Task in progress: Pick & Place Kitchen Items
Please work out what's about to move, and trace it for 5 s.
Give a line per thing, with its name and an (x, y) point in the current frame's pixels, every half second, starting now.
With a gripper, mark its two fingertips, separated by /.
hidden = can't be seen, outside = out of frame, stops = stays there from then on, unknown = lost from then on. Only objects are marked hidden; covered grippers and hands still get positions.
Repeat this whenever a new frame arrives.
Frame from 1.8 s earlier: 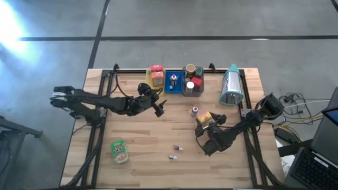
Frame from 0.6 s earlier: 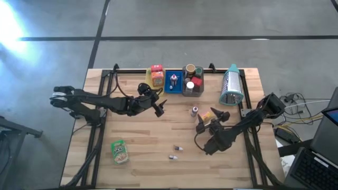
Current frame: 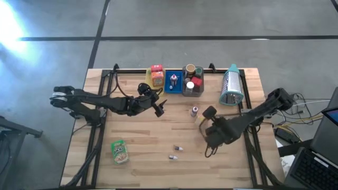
yellow box: (203, 119) (203, 119) (203, 119) (203, 119) (203, 119) (203, 119) (203, 120) (200, 122) (194, 125) stops
robot's right gripper: (216, 120)/(207, 111) (213, 131)/(208, 116) (215, 128)/(212, 113) (220, 124)/(218, 110) (221, 123)/(220, 109) (215, 125)/(216, 112) (210, 127)/(211, 114) (206, 134)/(206, 122) (204, 136)/(204, 123) (200, 132)/(200, 119) (197, 133)/(197, 120)

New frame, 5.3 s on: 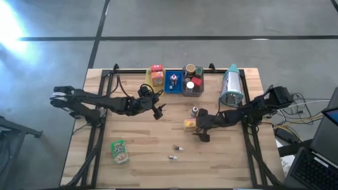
yellow box: (191, 125) (191, 125) (190, 125) (190, 125) (190, 124) (189, 124) (189, 123) (189, 123) (188, 123) (182, 117) (173, 106)
robot's left gripper: (160, 94)/(166, 103) (160, 94)/(166, 103) (162, 97)/(167, 107) (168, 105)/(170, 116) (178, 113)/(178, 124) (183, 117)/(183, 128) (186, 116)/(187, 127) (186, 118)/(186, 126) (186, 118)/(186, 125) (181, 117)/(182, 124) (170, 106)/(171, 113)
robot's right gripper: (193, 134)/(193, 121) (192, 133)/(191, 122) (191, 130)/(191, 125) (190, 131)/(189, 126) (188, 130)/(187, 125) (186, 130)/(186, 125) (186, 130)/(186, 125) (186, 130)/(186, 125) (186, 130)/(186, 125) (190, 136)/(190, 127) (197, 138)/(197, 129)

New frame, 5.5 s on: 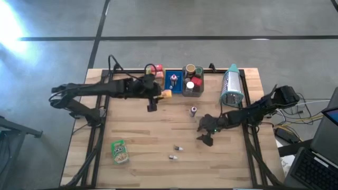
yellow box: (164, 95) (161, 89) (158, 83) stops
robot's left gripper: (163, 90)/(163, 97) (159, 84)/(160, 91) (156, 77)/(157, 84) (156, 77)/(156, 84) (157, 80)/(157, 86) (157, 80)/(157, 86) (156, 79)/(157, 86) (157, 73)/(158, 82) (155, 63)/(159, 72) (155, 64)/(158, 74) (158, 62)/(161, 74)
robot's right gripper: (197, 139)/(198, 129) (202, 135)/(204, 129) (205, 129)/(207, 124) stops

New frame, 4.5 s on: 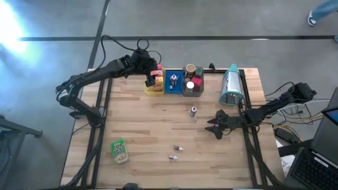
robot's left gripper: (155, 64)/(158, 74) (158, 62)/(161, 74) (155, 79)/(158, 92) (144, 93)/(148, 104) (147, 105)/(152, 115) (163, 122)/(163, 134) (174, 135)/(171, 146) (175, 139)/(173, 149) (176, 144)/(173, 154) (178, 144)/(176, 153) (178, 144)/(177, 153)
robot's right gripper: (205, 128)/(207, 122) (205, 128)/(207, 122) (204, 126)/(206, 120) (203, 121)/(205, 115) (203, 116)/(206, 109) (203, 117)/(205, 111) stops

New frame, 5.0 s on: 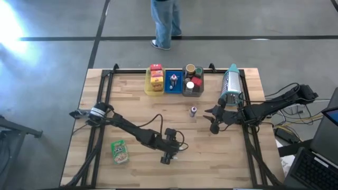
small dark bottle with white cap: (178, 148) (178, 148) (178, 148) (179, 148) (181, 148) (182, 140) (181, 134) (180, 131) (180, 129) stops
robot's left gripper: (178, 144)/(177, 153) (178, 144)/(177, 150) (178, 144)/(177, 148) (178, 145)/(177, 148) (181, 148)/(180, 151) (180, 138)/(180, 141) (178, 133)/(178, 136) (179, 130)/(179, 132) (180, 128)/(180, 130) stops
robot's right gripper: (203, 116)/(204, 112) (203, 115)/(204, 113) (203, 114)/(204, 113) (204, 115)/(204, 113) (201, 125)/(201, 121) (199, 131)/(199, 129) (189, 132)/(188, 127) (184, 135)/(182, 129) (183, 133)/(183, 129) stops

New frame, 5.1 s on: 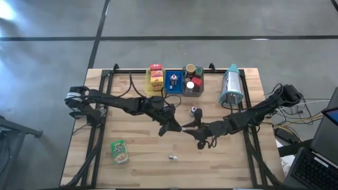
small dark bottle with white cap: (182, 129) (182, 129) (182, 129) (182, 120) (180, 102) (178, 89) (176, 86) hidden hidden hidden hidden
robot's left gripper: (181, 127)/(181, 130) (181, 127)/(180, 130) (178, 122)/(177, 128) (164, 96)/(167, 103) (158, 96)/(161, 103) stops
robot's right gripper: (183, 131)/(183, 127) (183, 130)/(183, 128) (183, 130)/(183, 128) (182, 123)/(182, 121) (182, 103)/(182, 101) (178, 90)/(178, 88) (178, 86)/(178, 85) (176, 88)/(176, 87) (176, 86)/(176, 85) (176, 89)/(177, 87) (177, 89)/(178, 87)

